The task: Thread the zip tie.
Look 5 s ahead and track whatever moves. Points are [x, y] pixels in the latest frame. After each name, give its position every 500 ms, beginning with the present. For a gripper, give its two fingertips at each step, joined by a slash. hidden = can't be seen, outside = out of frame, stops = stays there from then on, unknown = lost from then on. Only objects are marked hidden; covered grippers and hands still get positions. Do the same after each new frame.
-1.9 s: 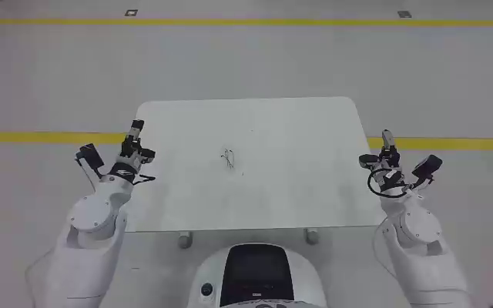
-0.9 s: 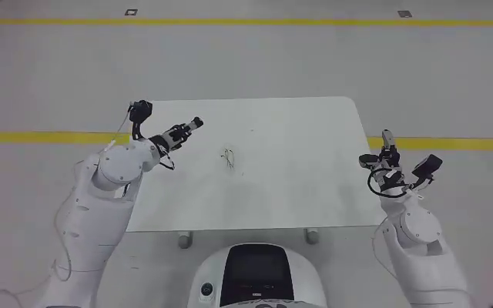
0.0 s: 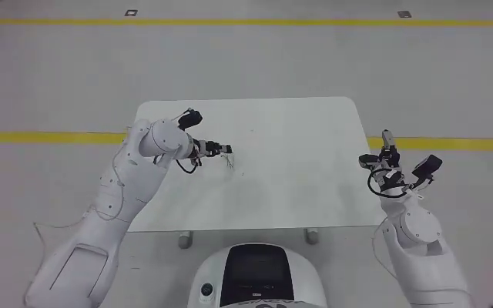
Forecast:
robot's left gripper: [196, 158]/[230, 148] [199, 156]/[234, 148] [207, 154]/[242, 146] [216, 159]/[234, 155] [225, 156]/[226, 156] [228, 155]/[228, 155] [229, 153]/[229, 153] [229, 155]/[229, 155] [227, 158]/[227, 158] [227, 163]/[227, 163] [224, 172]/[225, 172]

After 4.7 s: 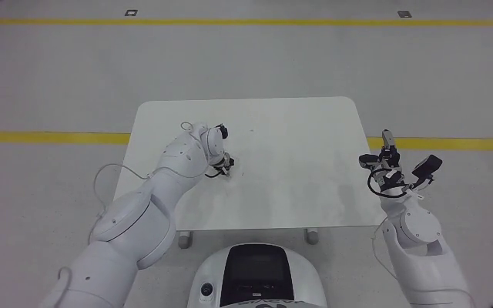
black zip tie: [227, 164] [225, 167] [224, 172] [222, 175] stops
thin dark zip tie: [226, 166] [225, 169] [223, 173] stops
robot's left gripper: [226, 167]/[226, 167] [223, 174]/[223, 174] [222, 176]/[222, 176] [222, 175]/[222, 175] [218, 176]/[225, 175] [215, 180]/[222, 179] [217, 180]/[221, 180] [219, 176]/[219, 176] [218, 174]/[218, 174] stops

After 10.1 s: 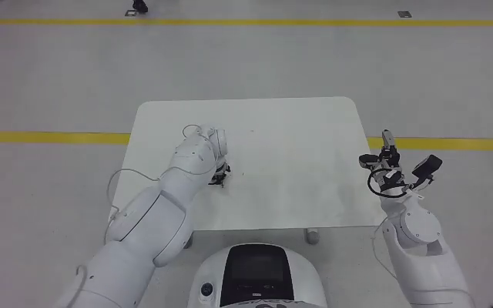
black zip tie: [221, 176] [221, 175] [222, 173] [223, 172] [222, 169] [222, 167] [223, 167] [222, 167] [222, 166] [222, 166] hidden
robot's left gripper: [216, 178]/[221, 177] [218, 175]/[219, 175] [220, 174]/[221, 174] [222, 174]/[222, 174] [218, 170]/[218, 169] [220, 166]/[220, 166] [219, 166]/[219, 166] [218, 166]/[218, 166] [219, 162]/[219, 162] stops

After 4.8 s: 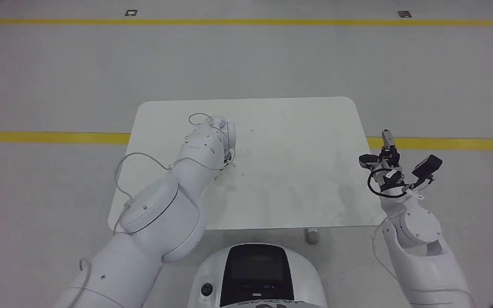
black zip tie: hidden hidden [219, 162] [218, 160] [217, 159] [218, 158] [218, 158] [219, 157] [215, 158] [212, 157] [208, 157]
robot's left gripper: [218, 161]/[218, 161] [218, 159]/[218, 159] [218, 160]/[219, 160] [214, 157]/[214, 157] [214, 154]/[215, 154] [220, 152]/[220, 152] [218, 158]/[218, 158] [218, 157]/[219, 157] [215, 158]/[215, 158] [208, 160]/[208, 160] [208, 160]/[208, 160]

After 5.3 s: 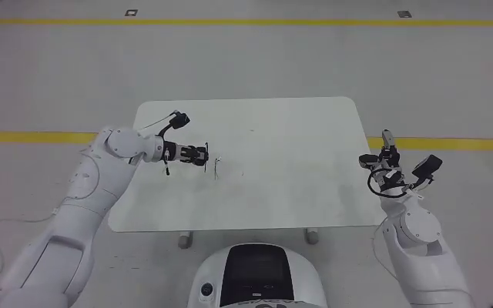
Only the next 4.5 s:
black zip tie: [206, 156] [210, 156] [213, 156] [206, 161] [206, 166] [199, 171] [199, 174] [200, 176] stops
robot's left gripper: [207, 157]/[207, 156] [211, 154]/[211, 154] [215, 156]/[215, 156] [206, 161]/[206, 161] [209, 165]/[209, 165] [198, 170]/[198, 170] [201, 174]/[201, 174] stops
robot's right gripper: [388, 129]/[365, 156] [388, 129]/[365, 156] [384, 129]/[362, 156] [305, 133]/[304, 154] [284, 133]/[290, 151] [224, 143]/[249, 155] [219, 143]/[243, 158] [210, 142]/[238, 159] [205, 149]/[231, 159] [203, 156]/[217, 160]

